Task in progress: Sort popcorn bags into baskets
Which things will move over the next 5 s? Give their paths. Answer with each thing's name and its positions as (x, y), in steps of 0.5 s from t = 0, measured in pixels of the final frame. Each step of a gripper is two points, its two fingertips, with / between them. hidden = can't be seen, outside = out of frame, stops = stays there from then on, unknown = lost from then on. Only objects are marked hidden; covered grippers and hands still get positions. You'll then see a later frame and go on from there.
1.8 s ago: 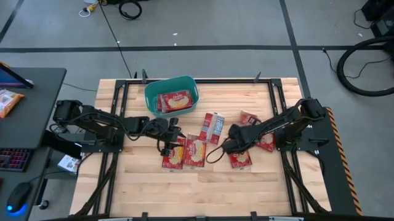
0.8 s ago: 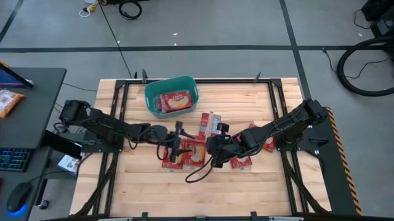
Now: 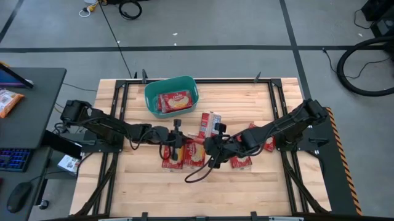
red popcorn bag: (196, 141) (186, 116) (178, 99) (175, 97) stops
red popcorn bag: (174, 153) (174, 153) (174, 153) (174, 153) (174, 153) (174, 153) (174, 153) (165, 157) (157, 161) stops
robot's left gripper: (193, 140)/(193, 141) (185, 117)/(185, 118) (175, 94)/(176, 96) (176, 92)/(178, 98) (189, 118)/(188, 127) (193, 130)/(192, 138) (189, 141)/(188, 149) (174, 157)/(172, 165) (163, 157)/(162, 166) (148, 159)/(143, 166) (153, 158)/(146, 162)
robot's right gripper: (204, 144)/(204, 143) (214, 138)/(216, 133) (218, 141)/(220, 136) (217, 142)/(219, 137) (218, 140)/(220, 135) (221, 145)/(223, 141) (224, 143)/(226, 139) (219, 142)/(221, 138) (214, 141)/(216, 137) (212, 140)/(213, 136) (210, 140)/(212, 136)

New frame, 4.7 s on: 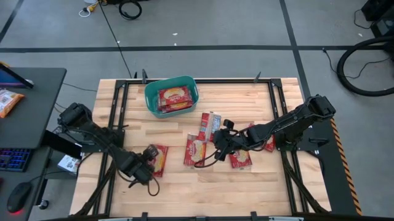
red popcorn bag: (156, 160) (158, 158) (165, 156) (164, 156) (164, 155) (165, 154) (164, 153) (171, 124) (174, 105) (174, 94) (173, 93)
robot's left gripper: (151, 157)/(144, 162) (155, 157)/(149, 162) (165, 158)/(166, 163) (163, 159)/(162, 166) (162, 158)/(158, 168) (159, 156)/(157, 162) (158, 158)/(158, 159) (169, 133)/(169, 134) (173, 103)/(173, 104) (169, 95)/(170, 99) (185, 124)/(183, 131)

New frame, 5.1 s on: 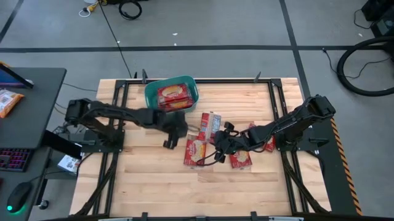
red popcorn bag: (195, 151) (195, 151) (195, 152) (196, 152) (190, 144) (183, 123) (176, 94) (171, 91) stops
red popcorn bag with blue label: (210, 128) (210, 128) (210, 128) (210, 128) (207, 123) (206, 121) (206, 121) (206, 121) (205, 121) (203, 123) (201, 124)
robot's left gripper: (185, 130)/(183, 136) (188, 145)/(183, 150) (191, 144)/(185, 147) (190, 146)/(187, 148) (183, 144)/(182, 145) (174, 122)/(174, 123) (164, 98)/(164, 99) (163, 93)/(165, 96) (186, 114)/(184, 121) (197, 123)/(196, 130) (190, 131)/(189, 138)
robot's right gripper: (210, 143)/(212, 138) (209, 150)/(211, 146) (208, 155)/(210, 151) (209, 157)/(210, 153) (209, 157)/(211, 152) (208, 154)/(210, 150) stops

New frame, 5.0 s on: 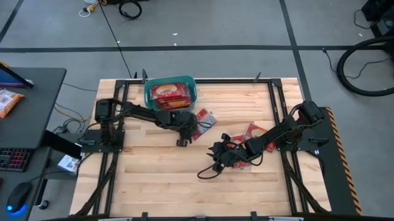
red popcorn bag with blue label: (201, 124) (188, 141) (185, 148) (188, 147) (191, 147) (191, 147) (192, 147) (188, 141) (185, 136) (178, 110) (172, 92)
robot's left gripper: (190, 131)/(189, 138) (173, 150)/(170, 157) (170, 141)/(169, 147) (168, 148)/(167, 154) (177, 155)/(175, 162) (182, 140)/(178, 145) (189, 141)/(184, 144) (188, 145)/(185, 147) (180, 142)/(179, 143) (167, 106)/(167, 106) (159, 92)/(160, 93)
robot's right gripper: (207, 153)/(208, 149) (207, 153)/(209, 149) (206, 155)/(207, 151) (201, 159)/(202, 154) (198, 159)/(199, 154) (199, 147)/(201, 143) (202, 148)/(204, 144) (200, 151)/(202, 147) (209, 147)/(210, 142) (210, 144)/(212, 139) (209, 142)/(211, 138)

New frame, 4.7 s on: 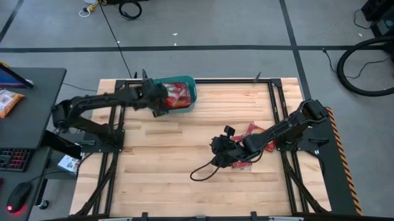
red popcorn bag with blue label: (174, 95) (171, 90) (168, 90) (167, 90) stops
red popcorn bag: (239, 153) (239, 153) (239, 153) (211, 161) (209, 163) (209, 163) (209, 163) (199, 156) (187, 126) (175, 96) (167, 86)
robot's left gripper: (160, 96)/(160, 97) (161, 90)/(163, 95) (177, 119)/(176, 125) (178, 143)/(175, 149) (189, 157)/(185, 162) (199, 162)/(195, 166) (201, 159)/(198, 162) (191, 153)/(191, 153) (181, 126)/(181, 126) (167, 91)/(167, 91) (161, 82)/(163, 86)
robot's right gripper: (210, 144)/(212, 139) (213, 146)/(214, 141) (238, 149)/(241, 145) (218, 158)/(220, 154) (218, 163)/(219, 159) (225, 165)/(227, 160) (224, 165)/(225, 161) (223, 167)/(225, 162) (222, 163)/(224, 159) (220, 162)/(222, 158) (221, 157)/(223, 153)

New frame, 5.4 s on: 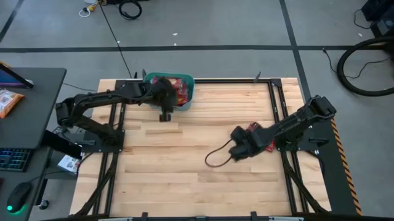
red popcorn bag: (260, 138) (260, 138) (239, 145) (230, 148) (218, 152) (203, 157) (198, 158) (198, 158) (195, 155) (185, 135) (174, 96)
robot's left gripper: (176, 101)/(176, 107) (170, 131)/(169, 136) (170, 140)/(168, 146) (177, 150)/(174, 156) (185, 149)/(182, 156) (186, 152)/(184, 159) (194, 161)/(192, 170) (199, 163)/(197, 172) (193, 161)/(193, 164) (180, 141)/(180, 141) (171, 98)/(171, 99)
robot's right gripper: (238, 139)/(241, 136) (256, 135)/(259, 132) (238, 140)/(240, 137) (225, 145)/(226, 142) (245, 144)/(247, 141) (220, 153)/(221, 150) (232, 144)/(233, 141) (232, 145)/(233, 142) (231, 145)/(232, 143) (230, 146)/(231, 144) (227, 147)/(229, 144)

